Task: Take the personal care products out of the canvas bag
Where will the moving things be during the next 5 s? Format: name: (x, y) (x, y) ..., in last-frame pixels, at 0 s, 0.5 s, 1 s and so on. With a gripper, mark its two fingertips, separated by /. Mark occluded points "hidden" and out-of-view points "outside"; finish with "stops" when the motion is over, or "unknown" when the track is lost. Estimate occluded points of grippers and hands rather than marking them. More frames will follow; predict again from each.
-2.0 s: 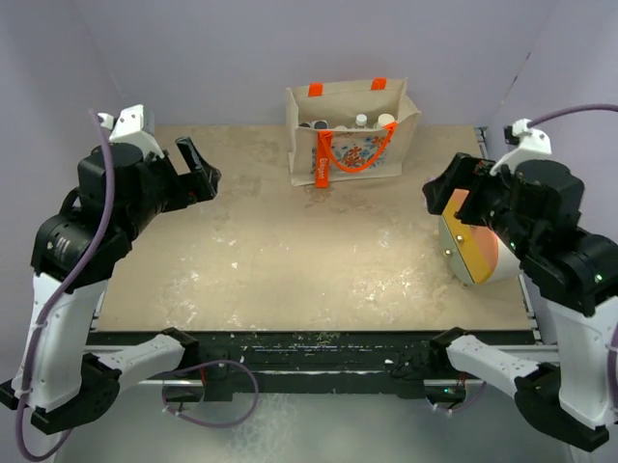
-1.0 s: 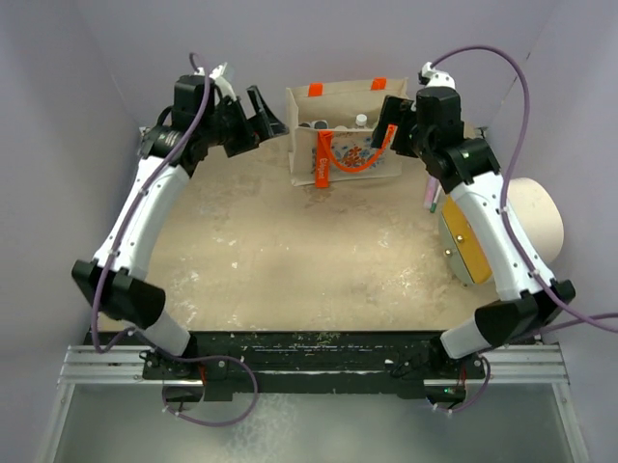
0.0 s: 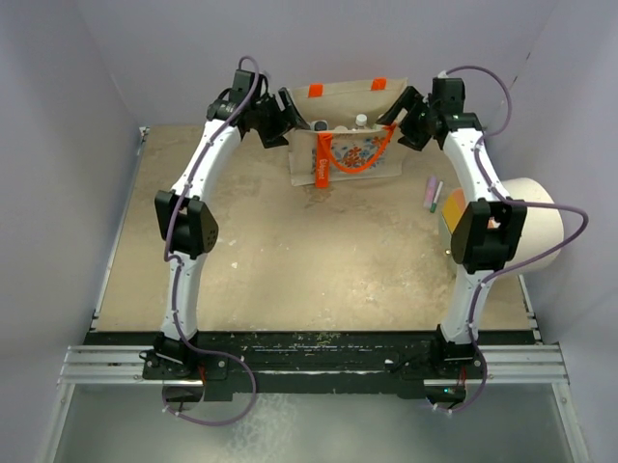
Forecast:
canvas bag with orange handles: (349, 132) (343, 139) (332, 154) (317, 182) (307, 224) (302, 245) stops
silver bottle with white cap: (359, 136) (356, 143) (347, 159) (331, 186) (320, 224) (315, 240) (313, 238) (313, 239) (314, 241) stops
pale green bottle: (381, 137) (380, 137) hidden hidden (338, 234) (339, 234) (338, 233) (339, 234) (340, 235) hidden (341, 237)
cream bottle: (340, 144) (336, 150) (325, 166) (309, 195) (297, 236) (292, 254) stops
white bottle with dark cap: (321, 141) (316, 147) (305, 162) (286, 192) (273, 236) (268, 255) stops
white bottle with dark cap: (306, 143) (301, 149) (289, 165) (271, 195) (257, 240) (251, 259) stops
robot's left gripper: (288, 141)/(307, 128) (303, 136)/(303, 135) (294, 149)/(294, 148) (263, 189)/(263, 188) (246, 244)/(247, 243) (243, 274)/(262, 259) (245, 297)/(261, 285) (245, 304)/(259, 293) (244, 300)/(258, 290) (243, 296)/(258, 285) (242, 295)/(258, 285)
robot's right gripper: (378, 123)/(398, 140) (375, 133)/(376, 134) (365, 143)/(366, 144) (338, 189)/(339, 189) (329, 243)/(330, 243) (333, 256)/(342, 255) (342, 273)/(357, 272) (345, 230)/(367, 219) (306, 223)/(324, 209) (310, 249)/(319, 230) (308, 238)/(314, 220)

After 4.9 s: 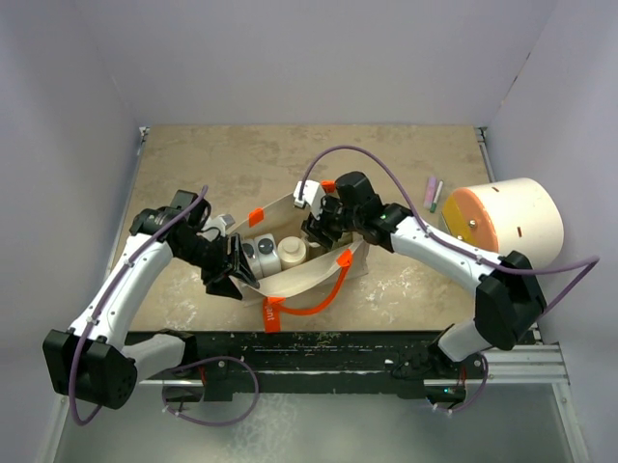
silver bottle with white cap: (315, 245) (315, 245) (315, 244) (314, 240) (316, 230) (324, 214) (345, 182) (384, 172) (387, 184) (385, 192) (384, 194)
robot's left gripper: (242, 295)/(258, 285) (241, 294)/(258, 284) (238, 294)/(258, 283) (232, 295)/(261, 280) (230, 291)/(259, 277) (225, 277)/(256, 266) (223, 278)/(253, 267) (221, 276)/(252, 265) stops
robot's right gripper: (308, 238)/(315, 219) (304, 233)/(309, 221) (305, 230)/(309, 221) (305, 223)/(309, 215) (308, 210)/(315, 203) (318, 189)/(326, 183) (341, 152)/(351, 147) (389, 131)/(400, 127) (386, 163)/(395, 161) (384, 171)/(393, 169) (379, 172)/(400, 168)

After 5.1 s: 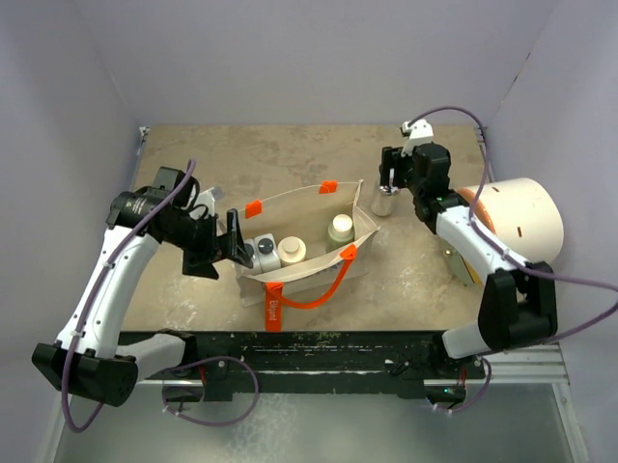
pale green bottle: (340, 235) (340, 235) (340, 235) (340, 236) (341, 237) (339, 237) (337, 237) (335, 237) (331, 237) (326, 230) (323, 221)
robot's left gripper: (220, 275)/(252, 265) (228, 290)/(256, 279) (233, 287)/(260, 277) (236, 287)/(262, 276) (236, 287)/(262, 276) (235, 287)/(262, 276) (235, 287)/(262, 276) (235, 288)/(262, 277) stops
robot's right gripper: (381, 167)/(407, 163) (370, 180)/(397, 175) (309, 222)/(333, 211) (322, 229)/(353, 221) (328, 232)/(358, 225) (329, 229)/(354, 224) (331, 225)/(347, 221) (330, 228)/(346, 224) (325, 226)/(342, 223) (322, 218)/(339, 218) (327, 206)/(345, 208)

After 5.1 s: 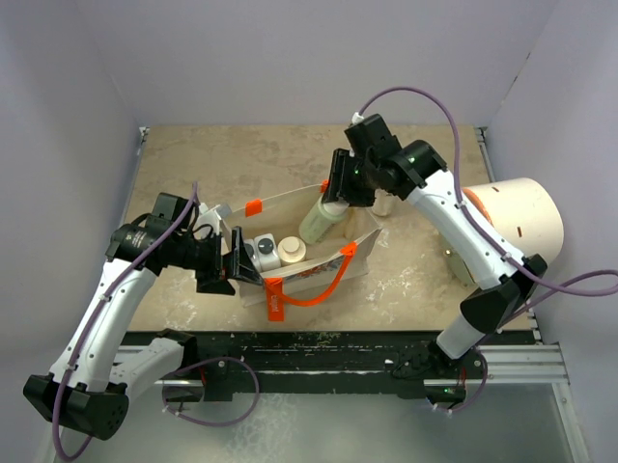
pale green bottle: (323, 219) (338, 201) (369, 176) (401, 193) (400, 219) (395, 214) (394, 215) (394, 215) hidden hidden (394, 215)
robot's left gripper: (236, 291)/(262, 281) (236, 291)/(262, 281) (237, 291)/(263, 281) (233, 288)/(261, 279) (224, 274)/(255, 267) (217, 272)/(250, 265) (213, 272)/(246, 264) (215, 276)/(247, 268) (223, 283)/(253, 274) (237, 280)/(262, 267) (241, 298)/(265, 281)
robot's right gripper: (326, 199)/(344, 202) (343, 181)/(360, 189) (385, 145)/(401, 157) (409, 169)/(428, 176) (400, 200)/(417, 204) (392, 195)/(409, 198) (386, 193)/(412, 196) (389, 184)/(422, 188) (329, 189)/(358, 185) (315, 253)/(333, 247) (319, 278)/(336, 273)

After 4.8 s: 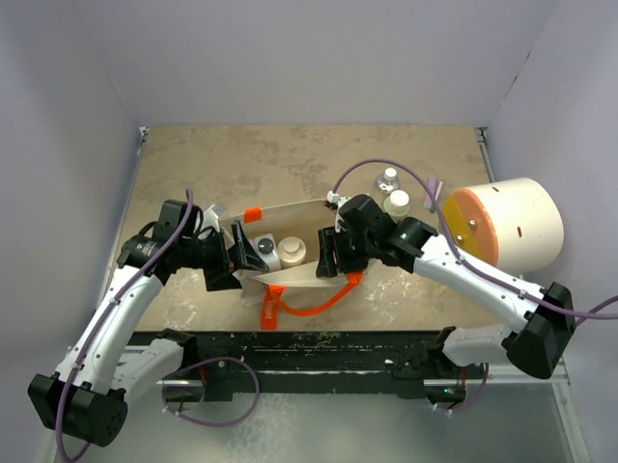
cream bottle: (292, 254) (292, 255) (292, 255) (292, 257) hidden hidden (298, 253) (308, 238) (328, 211) (398, 229) (404, 240)
robot's left gripper: (243, 283)/(267, 267) (236, 309)/(260, 290) (236, 308)/(260, 290) (236, 305)/(261, 288) (235, 304)/(261, 288) (234, 304)/(261, 289) (233, 303)/(260, 288) (233, 302)/(260, 288) (228, 297)/(257, 285) stops
robot's right gripper: (317, 273)/(334, 269) (302, 258)/(325, 245) (291, 260)/(312, 233) (286, 269)/(300, 240) (284, 271)/(294, 241) (285, 270)/(288, 247) (293, 257)/(304, 236) (292, 233)/(313, 224) (324, 195)/(351, 194) (410, 202)/(443, 204) (396, 231)/(423, 233)

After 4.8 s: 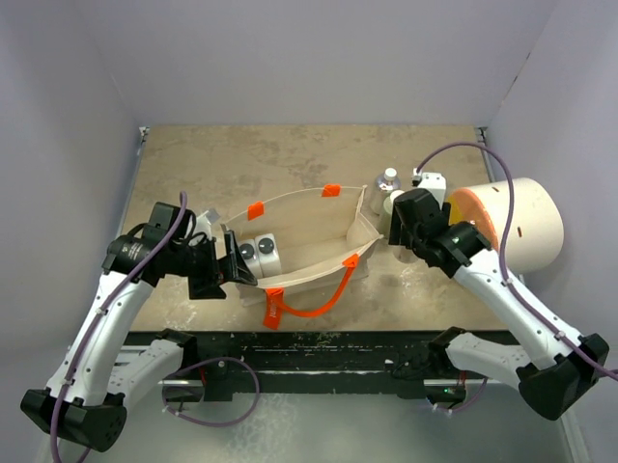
white bottle with dark cap: (268, 256) (268, 256) (268, 256) (268, 256) (268, 256) (268, 256) (268, 256) (270, 256) (272, 255) (276, 252) (283, 240)
robot's left gripper: (227, 294)/(256, 281) (225, 300)/(254, 284) (225, 302)/(253, 286) (227, 300)/(255, 285) (226, 306)/(255, 292) stops
robot's right gripper: (399, 230)/(427, 232) (396, 229)/(421, 231) (389, 229)/(413, 230) (384, 221)/(418, 224) (380, 196)/(415, 195) (285, 221)/(314, 203) (261, 256)/(289, 245) (259, 256)/(284, 247) (261, 259)/(282, 252) (266, 257)/(283, 251) (273, 243)/(291, 238)

